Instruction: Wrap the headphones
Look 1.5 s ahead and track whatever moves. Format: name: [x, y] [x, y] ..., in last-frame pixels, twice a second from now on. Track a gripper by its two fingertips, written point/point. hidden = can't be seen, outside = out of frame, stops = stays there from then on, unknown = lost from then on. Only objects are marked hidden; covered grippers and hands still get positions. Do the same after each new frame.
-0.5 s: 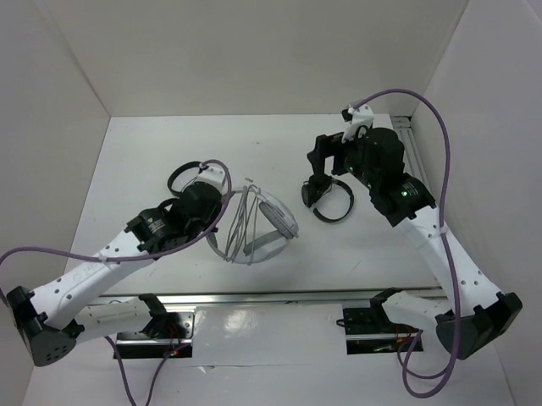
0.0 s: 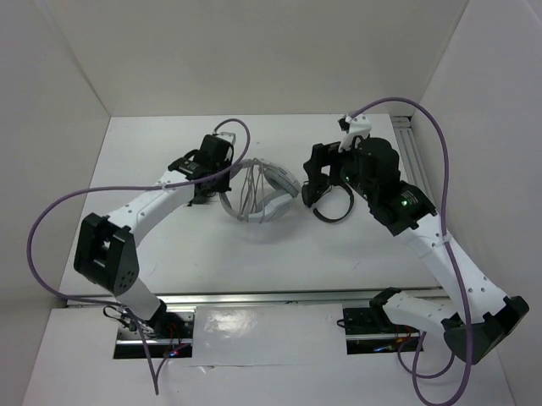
robot's left gripper: [224, 185]/[224, 186] [227, 185]/[227, 185] [217, 175]/[241, 176] [212, 164]/[239, 164]
robot's right gripper: [305, 165]/[335, 156] [297, 173]/[327, 162] [290, 175]/[320, 163] [285, 176]/[316, 163]

